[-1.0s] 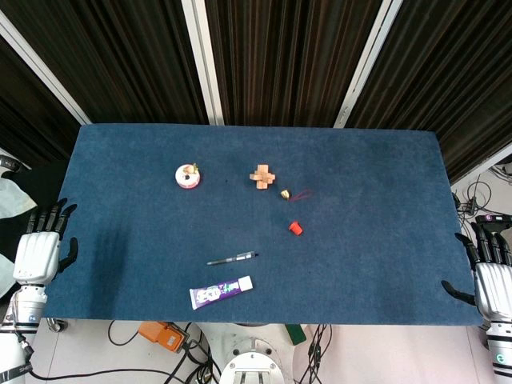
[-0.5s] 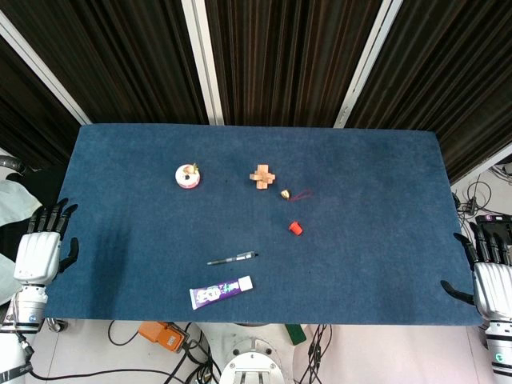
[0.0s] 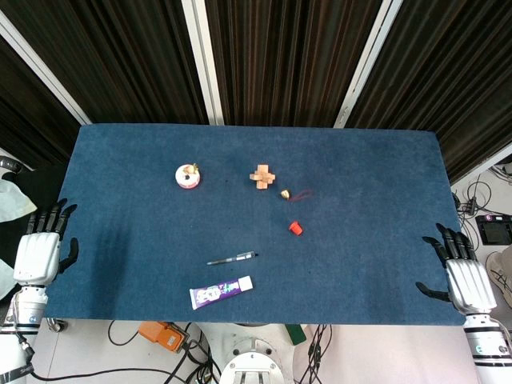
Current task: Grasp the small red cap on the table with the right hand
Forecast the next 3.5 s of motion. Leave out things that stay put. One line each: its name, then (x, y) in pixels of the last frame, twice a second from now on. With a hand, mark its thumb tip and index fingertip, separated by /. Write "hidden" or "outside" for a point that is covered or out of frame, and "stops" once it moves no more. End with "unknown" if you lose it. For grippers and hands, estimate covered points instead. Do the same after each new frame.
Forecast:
right hand: (417, 283)/(423, 238) (359, 272)/(354, 234) (320, 253)/(310, 218) (310, 241)/(300, 209) (305, 240)/(296, 214) (299, 235)/(293, 218) (294, 235)/(290, 221) (294, 235)/(290, 221)

